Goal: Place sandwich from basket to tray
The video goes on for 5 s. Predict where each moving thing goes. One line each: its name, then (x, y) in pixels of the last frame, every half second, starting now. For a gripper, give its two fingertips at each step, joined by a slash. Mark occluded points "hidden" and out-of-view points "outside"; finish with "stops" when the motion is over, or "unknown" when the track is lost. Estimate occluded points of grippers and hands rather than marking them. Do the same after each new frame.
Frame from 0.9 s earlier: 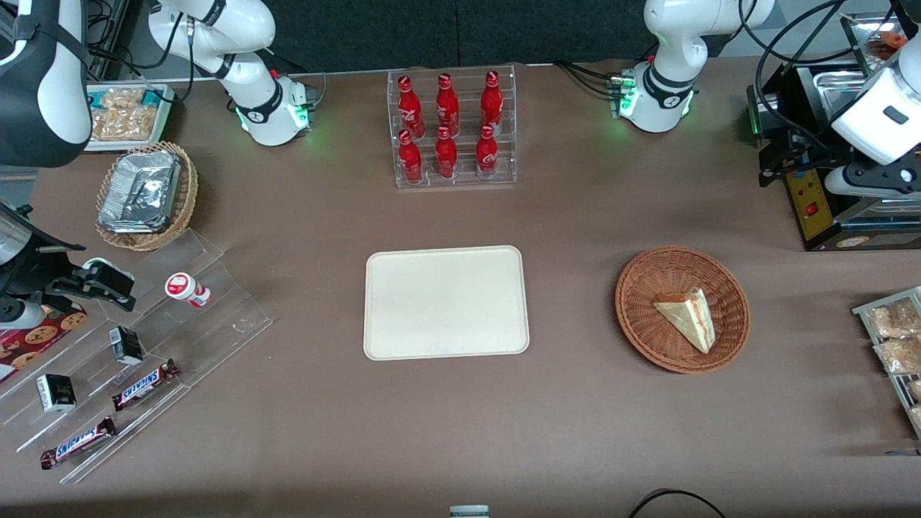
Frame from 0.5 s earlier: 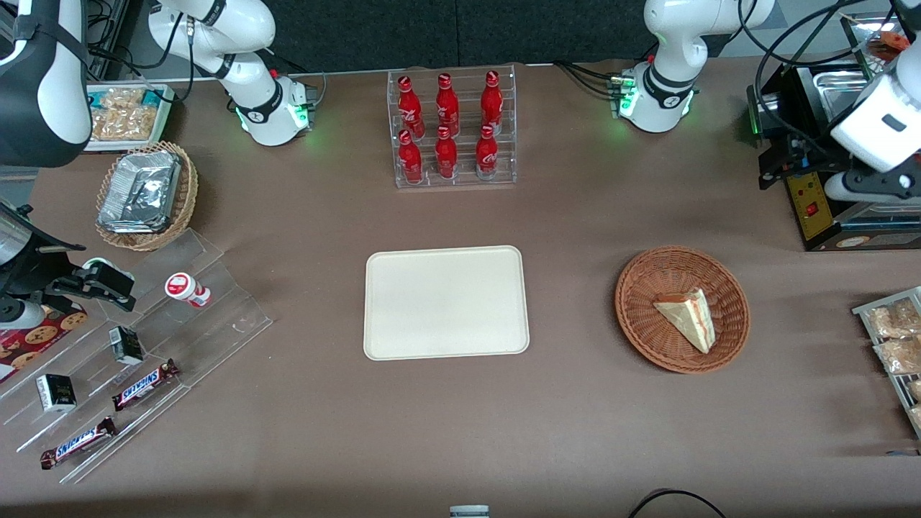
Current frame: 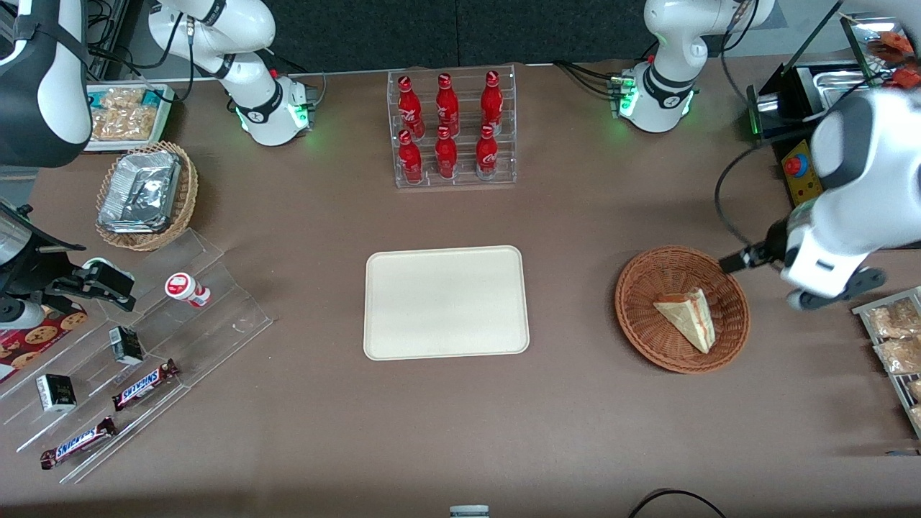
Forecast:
triangular sandwich: (689, 317) (689, 317) (689, 318) (688, 319) (641, 309) (531, 295) (459, 296) (445, 300) stops
gripper: (724, 268)/(769, 251) (695, 305)/(727, 283) (680, 322)/(708, 300) (684, 319)/(695, 311) (652, 304)/(661, 300) (520, 269)/(529, 269) (444, 278)/(452, 278) (447, 296)/(454, 296) (433, 297)/(462, 296) (469, 306)/(512, 301) (604, 278)/(650, 277)

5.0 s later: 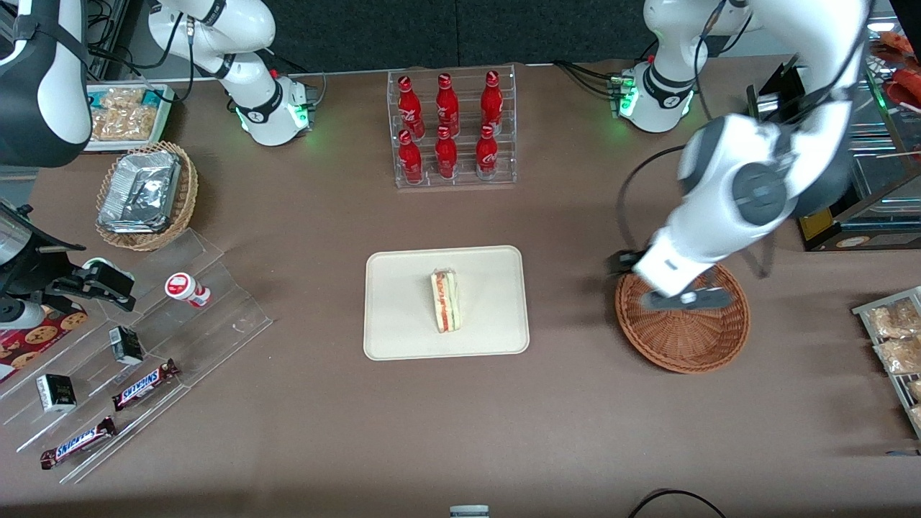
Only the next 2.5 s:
gripper: (616, 275)/(663, 273) (713, 228)/(763, 225) (753, 194)/(811, 189) stops

